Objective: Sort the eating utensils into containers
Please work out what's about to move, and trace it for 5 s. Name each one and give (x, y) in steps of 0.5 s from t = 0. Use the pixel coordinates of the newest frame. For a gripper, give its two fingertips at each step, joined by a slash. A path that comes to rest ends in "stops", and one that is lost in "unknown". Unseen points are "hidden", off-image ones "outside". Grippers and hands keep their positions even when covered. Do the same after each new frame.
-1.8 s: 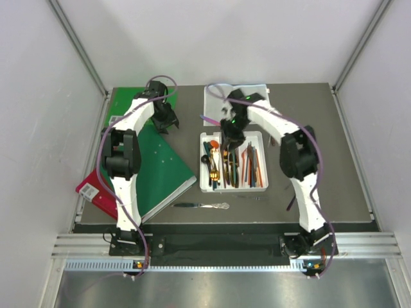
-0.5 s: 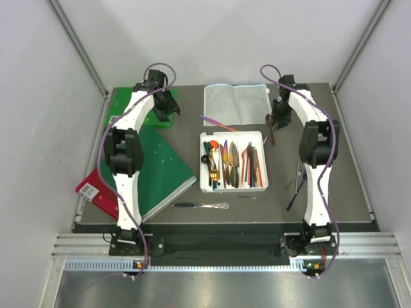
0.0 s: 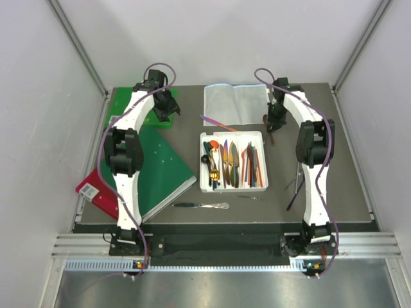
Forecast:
silver fork: (270, 131) (268, 131) (269, 131) (270, 131) (270, 131) (270, 130) (270, 130) (270, 130) (270, 130) (267, 131) (255, 139)
robot's right gripper: (267, 131)/(270, 131) (269, 132)/(269, 132) (269, 130)/(270, 130) (267, 131)/(272, 132) (270, 132)/(274, 133) (273, 130)/(276, 130) (271, 128)/(275, 129) (270, 128)/(272, 128) (271, 127)/(271, 127) (271, 127)/(271, 127) (252, 140)/(252, 140)

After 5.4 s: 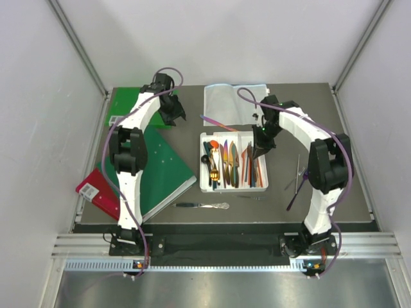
brown wooden spoon: hidden hidden (268, 129) (268, 129) (266, 129) (265, 129) (265, 129) (266, 129) (268, 130) (268, 133) (259, 134)
robot's right gripper: (253, 158)/(253, 158) (248, 158)/(250, 159) (256, 135)/(260, 135) (270, 125)/(276, 126) (267, 131)/(273, 132) (266, 126)/(271, 127) (264, 123)/(269, 124) (262, 129)/(268, 130) (267, 131)/(269, 131) (273, 141)/(274, 141) (257, 139)/(258, 139)

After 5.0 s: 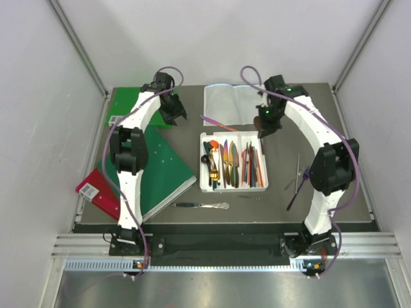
brown wooden spoon: (259, 133) (237, 150) (216, 154) (211, 156) stops
long thin silver utensil: (297, 174) (297, 174) hidden hidden hidden (297, 174) (297, 174) (298, 174) (297, 172) (294, 166) (279, 146)
robot's right gripper: (260, 137)/(260, 137) (239, 153)/(240, 153) (218, 157)/(218, 157) (213, 157)/(215, 157) (224, 145)/(229, 145) (280, 161)/(285, 162) (291, 164)/(297, 165) (298, 168)/(304, 170) (297, 171)/(301, 172) (297, 171)/(297, 171) (281, 143)/(281, 143)

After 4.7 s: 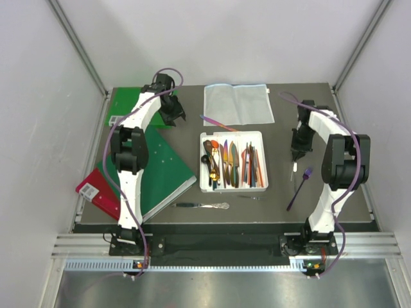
long thin silver utensil: (293, 164) (264, 147) (246, 154) (247, 160) stops
small silver fork: (295, 176) (295, 176) (295, 176) (295, 176) (295, 176) (295, 176) (295, 177) (297, 177) (284, 157) (257, 152) (249, 156)
robot's right gripper: (294, 160)/(295, 160) (264, 140)/(264, 140) (244, 148)/(244, 148) (249, 159)/(252, 159) (276, 150)/(280, 151) (285, 176)/(290, 177) (294, 177)/(299, 177) (299, 179)/(299, 179) (284, 164)/(284, 164) (253, 144)/(253, 144) (250, 154)/(250, 154)

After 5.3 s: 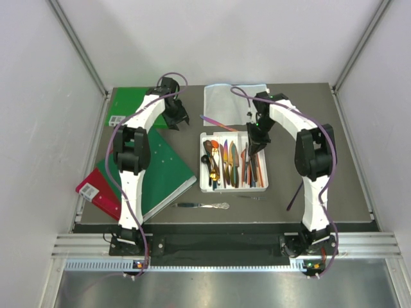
purple fork: (300, 188) (300, 188) (300, 188) (300, 188) (300, 188) (299, 188) (280, 168) (260, 149) (253, 158) (250, 163) (249, 163)
robot's right gripper: (249, 155)/(251, 155) (296, 157)/(300, 158) (298, 182)/(302, 183) (302, 182)/(306, 184) (303, 185)/(307, 186) (302, 186)/(302, 186) (273, 147)/(273, 147) (259, 136)/(259, 136) (252, 158)/(252, 158) (251, 159)/(254, 159) (265, 173)/(269, 173)

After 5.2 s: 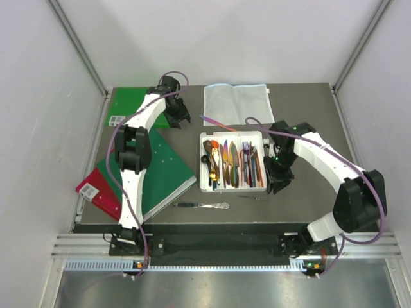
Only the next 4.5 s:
robot's left gripper: (181, 128)/(190, 123) (186, 121)/(195, 116) (209, 121)/(217, 115) (210, 118)/(217, 111) (192, 115)/(202, 110) (190, 136)/(200, 133) (190, 139)/(199, 136) (190, 140)/(200, 136) (189, 141)/(199, 138) (185, 139)/(195, 136)
robot's right gripper: (269, 192)/(274, 192) (261, 168)/(267, 168) (253, 138)/(258, 139) (262, 120)/(268, 122) (256, 137)/(264, 139) (257, 148)/(260, 149) (259, 153)/(260, 153) (266, 135)/(272, 136) (264, 144)/(270, 145) (264, 151)/(264, 151)

